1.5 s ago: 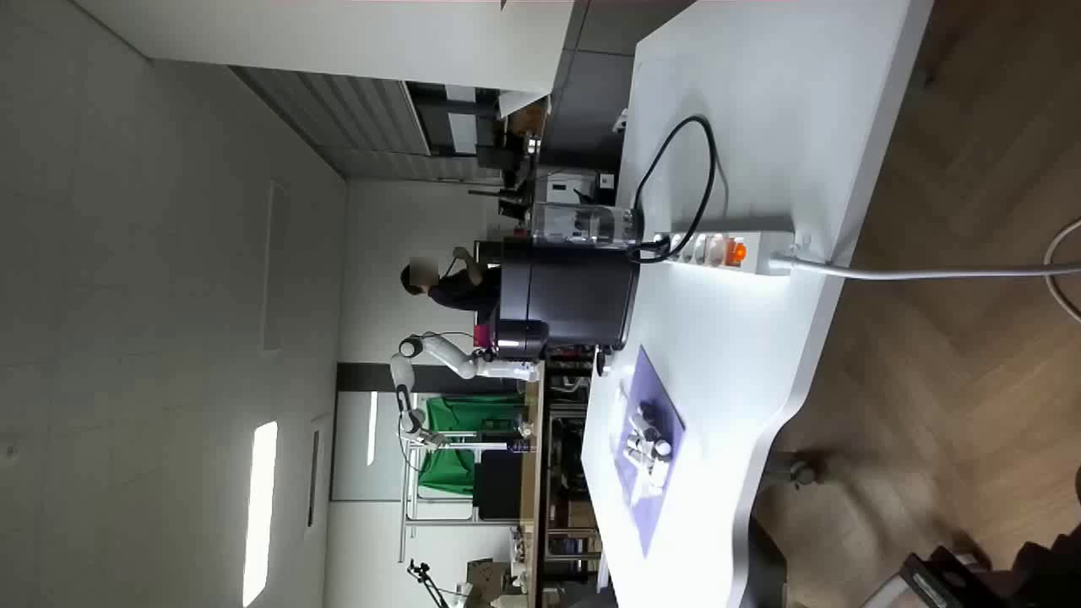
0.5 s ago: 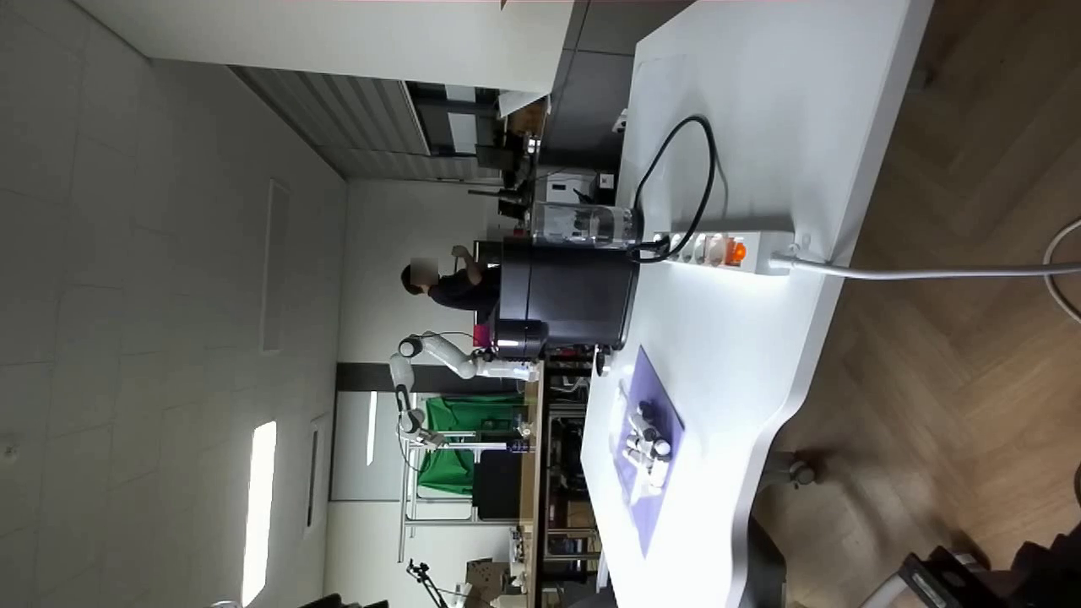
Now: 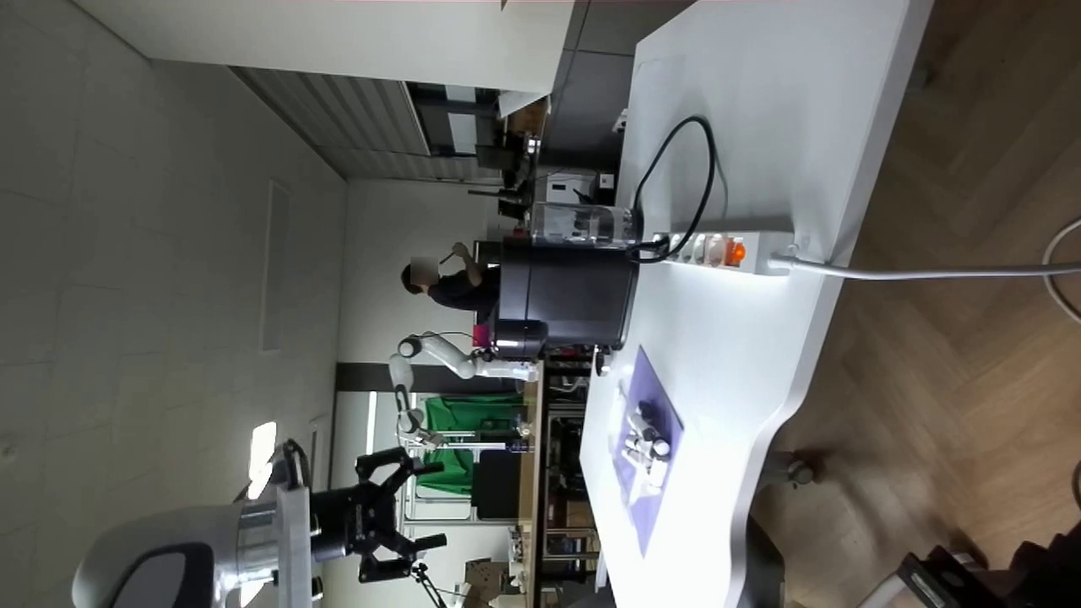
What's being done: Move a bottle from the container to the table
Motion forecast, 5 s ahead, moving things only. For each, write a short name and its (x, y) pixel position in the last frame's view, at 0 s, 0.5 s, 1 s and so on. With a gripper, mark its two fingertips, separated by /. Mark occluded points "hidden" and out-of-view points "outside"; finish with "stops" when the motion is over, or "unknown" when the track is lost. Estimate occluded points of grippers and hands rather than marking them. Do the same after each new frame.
gripper: (442, 468)/(445, 535) (478, 438)/(477, 502) (473, 439)/(472, 504) (476, 435)/(476, 499) (493, 410)/(495, 465) (546, 414)/(546, 465) (578, 421)/(578, 471) (580, 423)/(579, 473) (605, 418)/(606, 468) (627, 415)/(627, 459) (635, 423)/(635, 443)

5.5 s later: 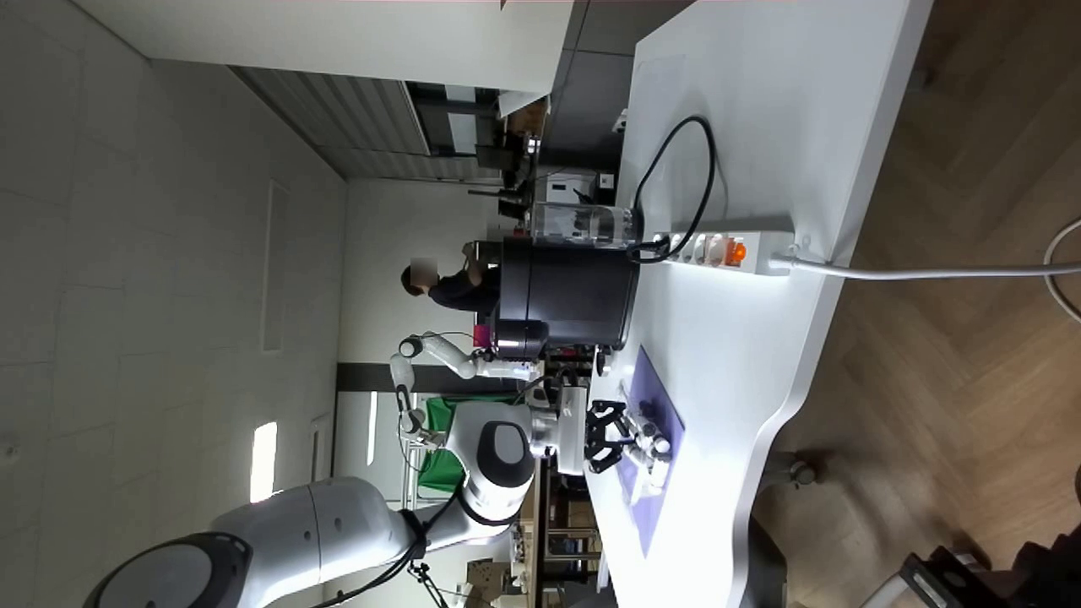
small white bottle with dark cap: (633, 439) (632, 440) (632, 441) (632, 441) (632, 441) (632, 441) (628, 437) (621, 431) (614, 425) (594, 407) (592, 388)
gripper: (637, 435)/(637, 439) (626, 424)/(626, 453) (617, 413)/(620, 460) (615, 427)/(614, 475) (599, 418)/(599, 467) (606, 408)/(606, 455) (626, 417)/(627, 454) (630, 430)/(631, 444) (610, 419)/(610, 432) (587, 397)/(588, 410) (588, 383)/(589, 395)

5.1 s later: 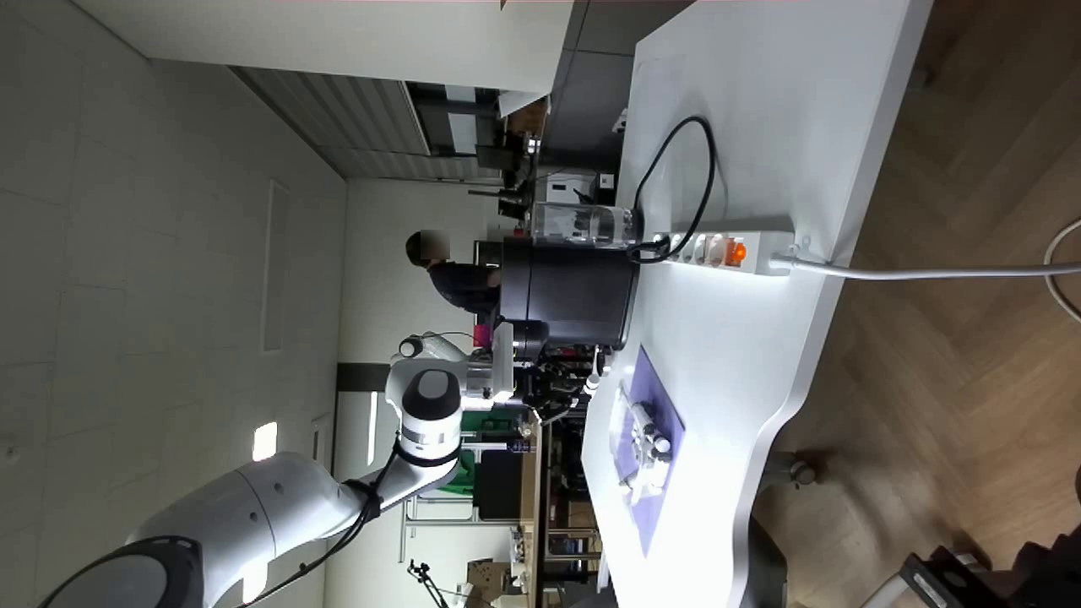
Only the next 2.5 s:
small white bottle with dark cap: (591, 383) (598, 379) (608, 363) (624, 362) (633, 370) (633, 373)
gripper: (588, 383)/(589, 395) (596, 381)/(598, 393) (603, 364)/(606, 374) (622, 362)/(625, 372) (627, 365)/(631, 378) (602, 352)/(609, 380)

